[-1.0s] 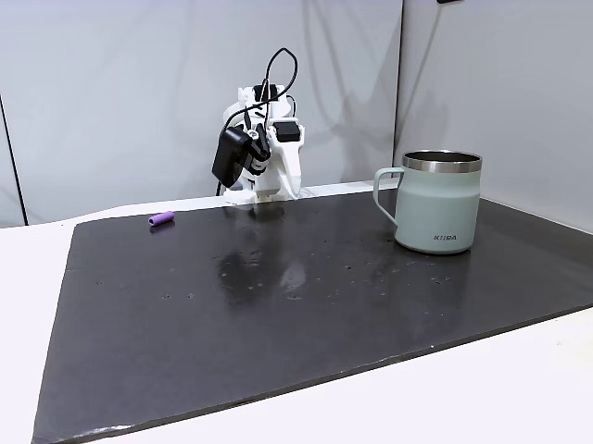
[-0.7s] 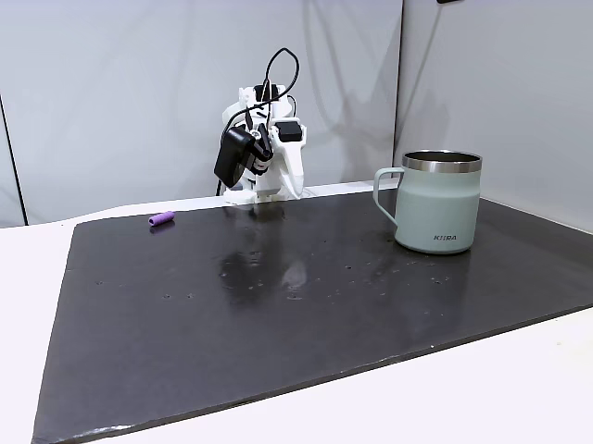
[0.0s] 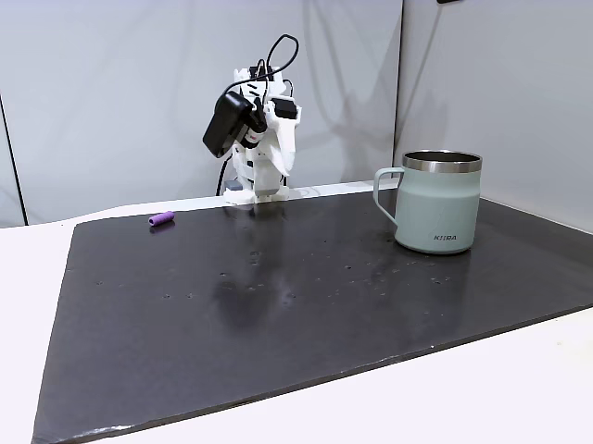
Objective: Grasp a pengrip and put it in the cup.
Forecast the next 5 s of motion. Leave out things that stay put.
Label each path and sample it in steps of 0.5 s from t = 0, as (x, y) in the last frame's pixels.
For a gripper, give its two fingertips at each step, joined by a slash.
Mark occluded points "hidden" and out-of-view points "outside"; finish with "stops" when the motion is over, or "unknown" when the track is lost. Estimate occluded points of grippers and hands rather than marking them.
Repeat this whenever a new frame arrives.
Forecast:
purple pen grip: (161, 218) (161, 218) (161, 218) (161, 218) (161, 218) (161, 218) (161, 218) (161, 218) (161, 218) (157, 218) (162, 204)
white robot gripper: (285, 176)/(289, 171) (268, 135)/(271, 132) (246, 118)/(250, 117) (204, 133)/(214, 133) (162, 147)/(178, 149) (147, 166)/(168, 170) (151, 188)/(174, 194) (154, 210)/(180, 217) (158, 216)/(181, 223) (153, 215)/(164, 221) (159, 202)/(167, 205)

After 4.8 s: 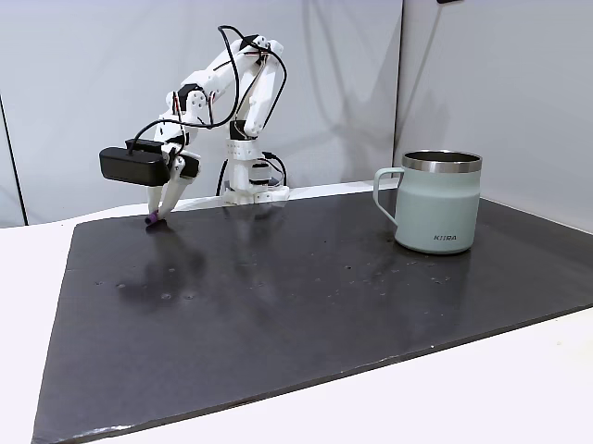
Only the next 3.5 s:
purple pen grip: (156, 216) (171, 184) (249, 148) (326, 111) (404, 99) (432, 109) (442, 118) hidden
white robot gripper: (152, 215)/(160, 218) (170, 182)/(177, 186) (247, 146)/(254, 148) (323, 109)/(331, 109) (399, 100)/(409, 94) (428, 111)/(439, 104) (442, 123)/(456, 106) (447, 125)/(467, 95)

